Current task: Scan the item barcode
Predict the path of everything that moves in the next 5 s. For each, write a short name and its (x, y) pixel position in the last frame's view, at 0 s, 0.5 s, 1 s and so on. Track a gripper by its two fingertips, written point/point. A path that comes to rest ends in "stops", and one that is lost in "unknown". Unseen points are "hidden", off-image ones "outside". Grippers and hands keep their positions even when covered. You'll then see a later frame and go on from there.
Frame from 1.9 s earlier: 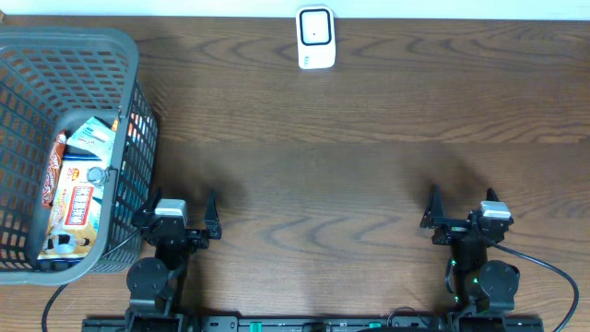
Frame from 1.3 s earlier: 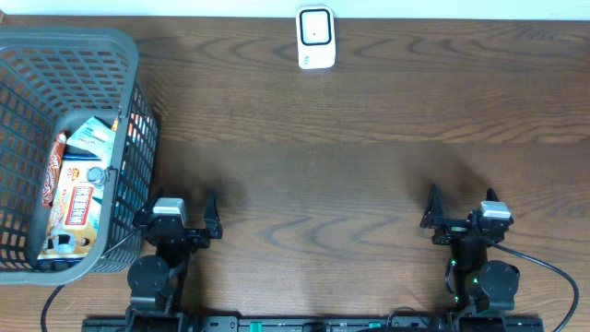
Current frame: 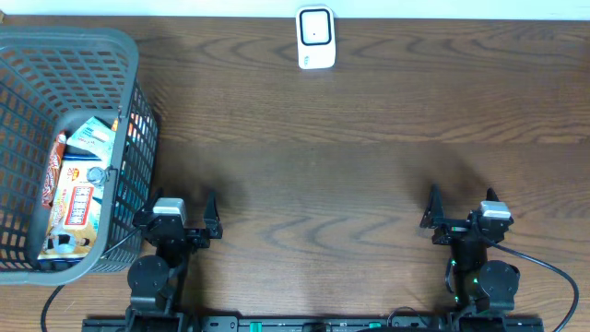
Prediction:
robot's left gripper: (163, 188)/(212, 191) (163, 188)/(212, 191) (163, 188)/(212, 191) (166, 187)/(215, 192) (172, 187)/(222, 199) (182, 164)/(232, 181) (180, 142)/(232, 159) (148, 126)/(204, 126) (53, 110)/(94, 69) (41, 169)/(52, 112) (82, 206)/(62, 156)

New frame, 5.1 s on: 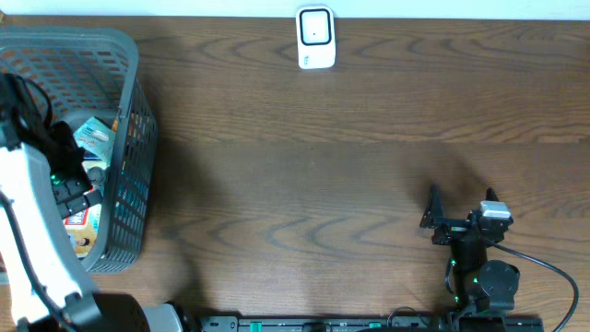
teal mouthwash bottle: (114, 181) (114, 181) (114, 181) (114, 179) (97, 151) (75, 111) (164, 100) (309, 120) (361, 133) (367, 138) (375, 138)
robot's left gripper: (89, 201)/(70, 154) (111, 199)/(96, 158) (120, 205)/(105, 166) (114, 185)/(111, 173) (95, 163)/(95, 147) (44, 118)/(41, 97) (181, 95)/(188, 77) (308, 126)/(322, 118) (356, 132)/(370, 127) (349, 140)/(370, 132) (341, 141)/(363, 134)

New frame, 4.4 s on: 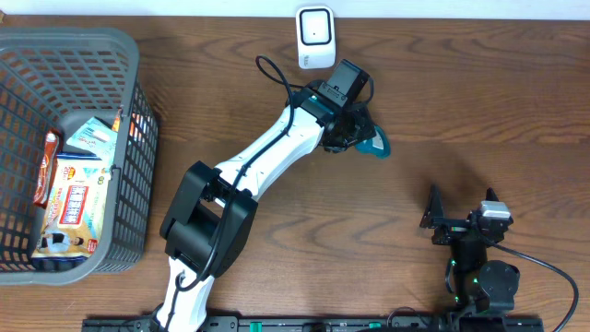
teal mouthwash bottle: (365, 138) (373, 138) (382, 138) (390, 137) stops
yellow snack bag: (72, 207) (72, 207) (72, 207) (72, 207) (72, 207) (72, 207) (72, 206) (63, 189) (40, 121) (95, 98) (240, 134)
robot's left gripper: (354, 139)/(373, 131) (342, 141)/(364, 133) (271, 102)/(319, 96) (29, 142)/(46, 82) (69, 209)/(36, 171) (84, 213)/(47, 184) (93, 217)/(74, 201) (77, 202)/(76, 201) (7, 154)/(6, 152) (96, 104)/(97, 103) (257, 124)/(259, 124)

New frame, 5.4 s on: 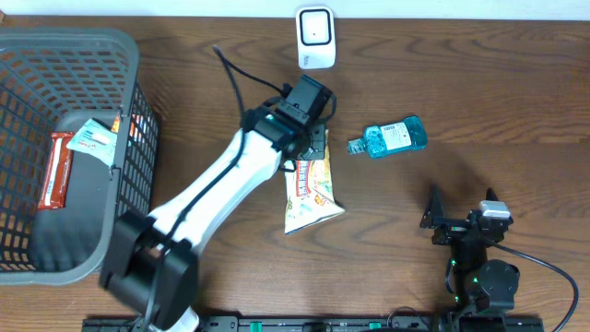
yellow snack bag: (309, 183) (310, 185) (311, 187) (317, 180) (325, 169) stops
pale mint wipes packet: (96, 142) (96, 142) (96, 142) (96, 142) (96, 142) (96, 142) (96, 142) (96, 142) (96, 142) (70, 118) (77, 97)
robot's left gripper: (306, 143)/(308, 143) (314, 156)/(315, 156) (274, 168)/(310, 172) (305, 163)/(312, 163) (318, 153)/(319, 153) (247, 83)/(297, 79) (37, 113)/(77, 68) (51, 149)/(78, 111) (88, 162)/(109, 135) (104, 151)/(105, 149) (41, 105)/(43, 102)

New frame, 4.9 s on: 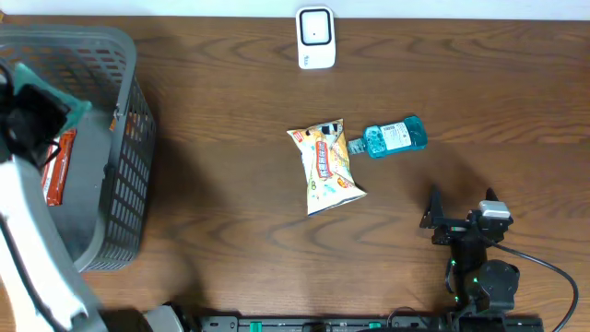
pale mint wipes packet: (50, 99) (185, 90) (291, 116) (366, 158) (379, 165) (371, 169) stops
robot's left gripper: (50, 110)/(52, 108) (160, 87)/(163, 86) (314, 121)/(317, 121) (363, 168)/(365, 169) (362, 164)/(380, 166) (351, 141)/(395, 148) (189, 54)/(245, 49) (34, 124)/(64, 76) (74, 145)/(93, 103) (104, 157)/(121, 119) (113, 156)/(130, 122)

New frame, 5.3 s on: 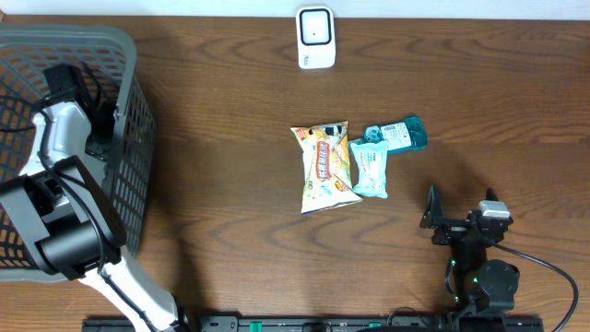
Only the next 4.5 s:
small orange packet: hidden hidden hidden (70, 84) (193, 65) (284, 122) (290, 152) (287, 164) stops
robot's left gripper: (121, 150)/(137, 122) (129, 139)/(130, 137) (96, 143)/(97, 141) (48, 96)/(50, 94) (206, 74)/(209, 74) (278, 127)/(279, 128) (290, 151)/(292, 151) (277, 165)/(286, 167) (254, 113)/(299, 119) (68, 82)/(118, 52)

